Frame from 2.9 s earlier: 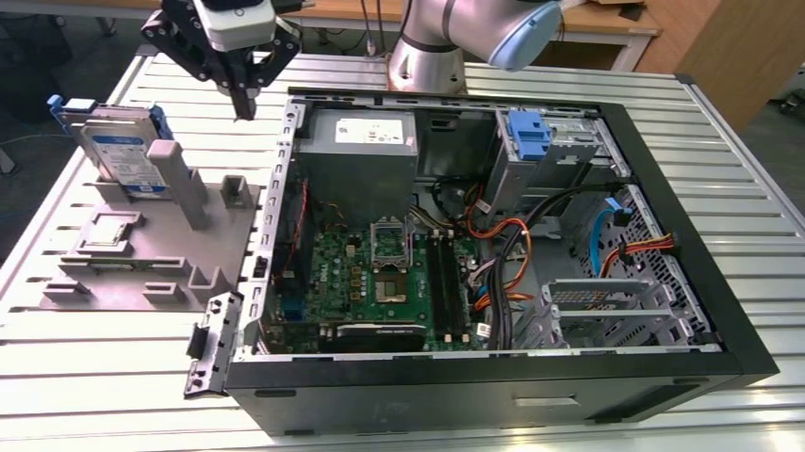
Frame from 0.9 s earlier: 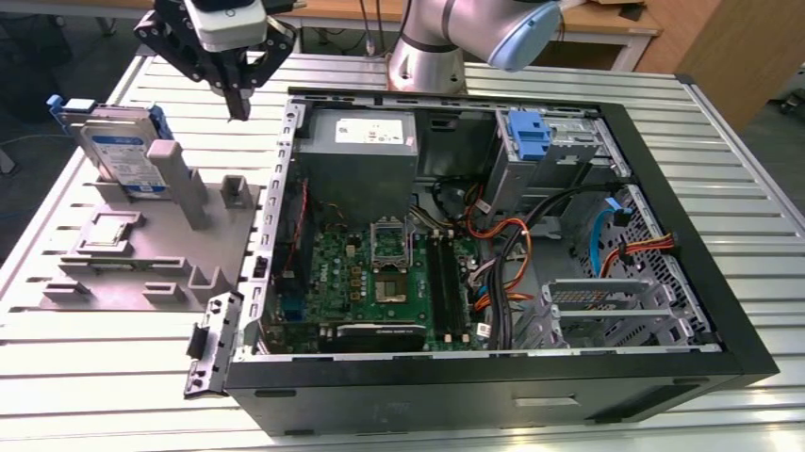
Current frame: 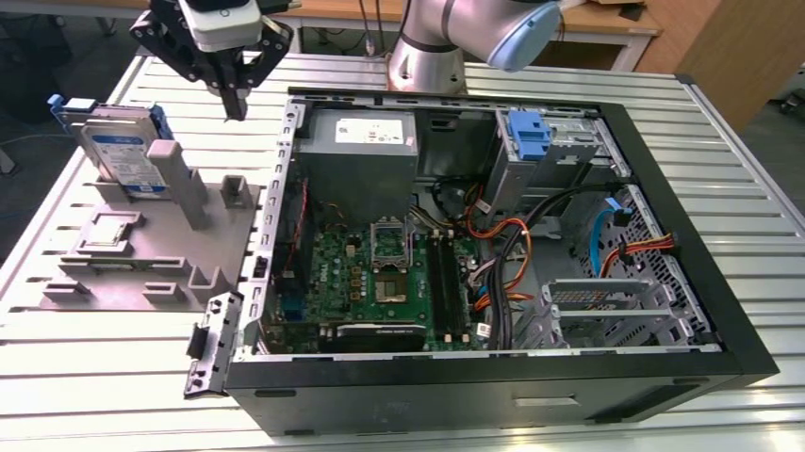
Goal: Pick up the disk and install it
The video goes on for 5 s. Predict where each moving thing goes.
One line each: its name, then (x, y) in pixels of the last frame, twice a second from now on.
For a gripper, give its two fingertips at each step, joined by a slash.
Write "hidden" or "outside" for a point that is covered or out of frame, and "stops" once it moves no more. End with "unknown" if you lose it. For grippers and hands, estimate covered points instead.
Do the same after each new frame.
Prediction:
gripper: (243, 118)/(243, 118) (241, 118)/(241, 118) (239, 119)/(239, 119) (239, 119)/(239, 119) (234, 119)/(234, 119) (224, 119)/(224, 119) (224, 117)/(224, 116) (225, 113)/(224, 113) (216, 113)/(216, 113) stops

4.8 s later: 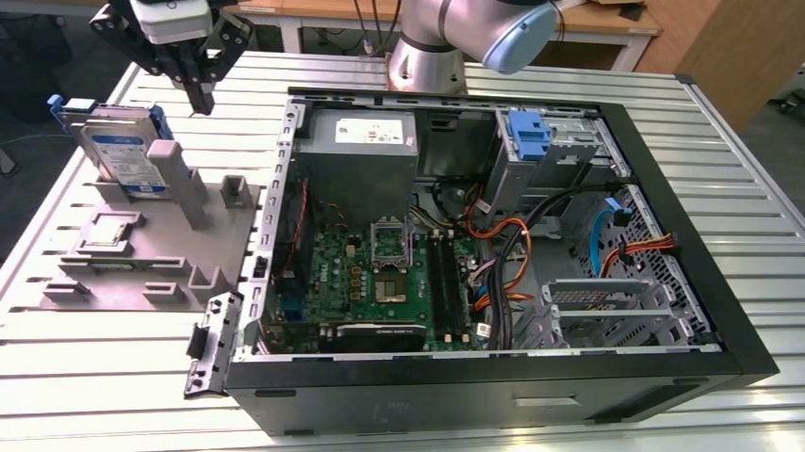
gripper: (210, 113)/(210, 113) (210, 113)/(210, 113) (208, 113)/(207, 113) (199, 113)/(199, 112) (199, 110)/(199, 110) (201, 105)/(201, 105) (200, 102)/(200, 102) (186, 100)/(185, 99) (174, 99)/(174, 99) (162, 99)/(162, 99) (159, 99)/(159, 99)

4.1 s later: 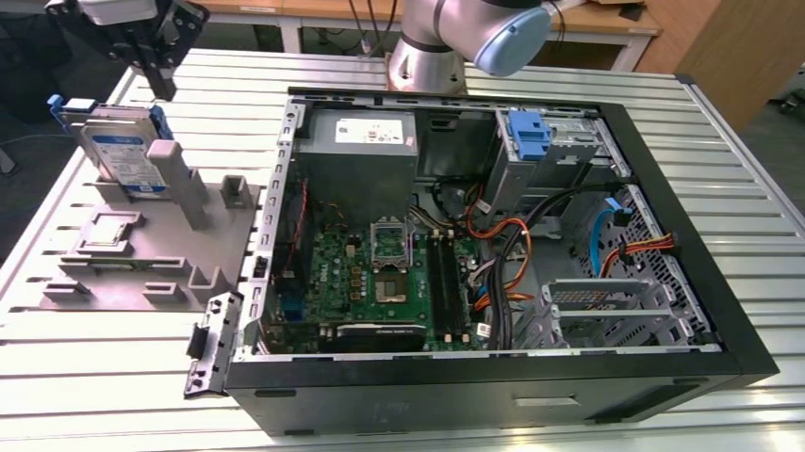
gripper: (172, 99)/(172, 99) (161, 99)/(161, 99) (159, 99)/(159, 99) (159, 99)/(159, 99) (159, 99)/(159, 99) (153, 99)/(153, 99) (151, 99)/(151, 99) (150, 99)/(150, 99) (150, 99)/(150, 99) (152, 95)/(152, 95) (140, 94)/(140, 94)

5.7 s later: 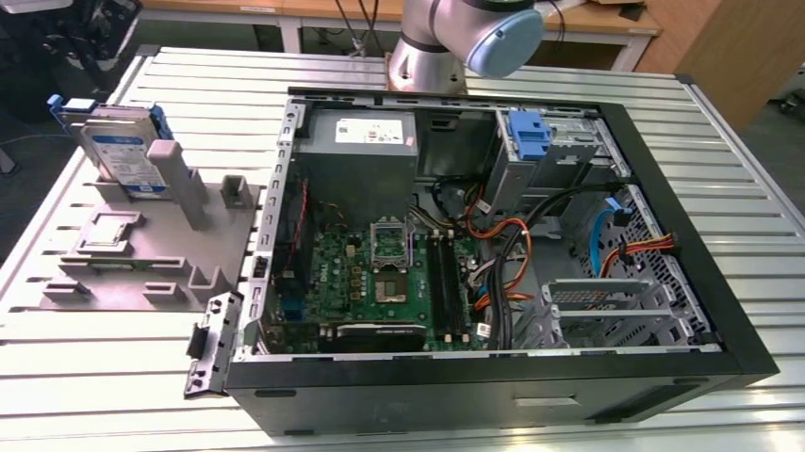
gripper: (113, 92)/(113, 92) (92, 92)/(92, 92) (78, 90)/(78, 90) (67, 90)/(67, 90) stops

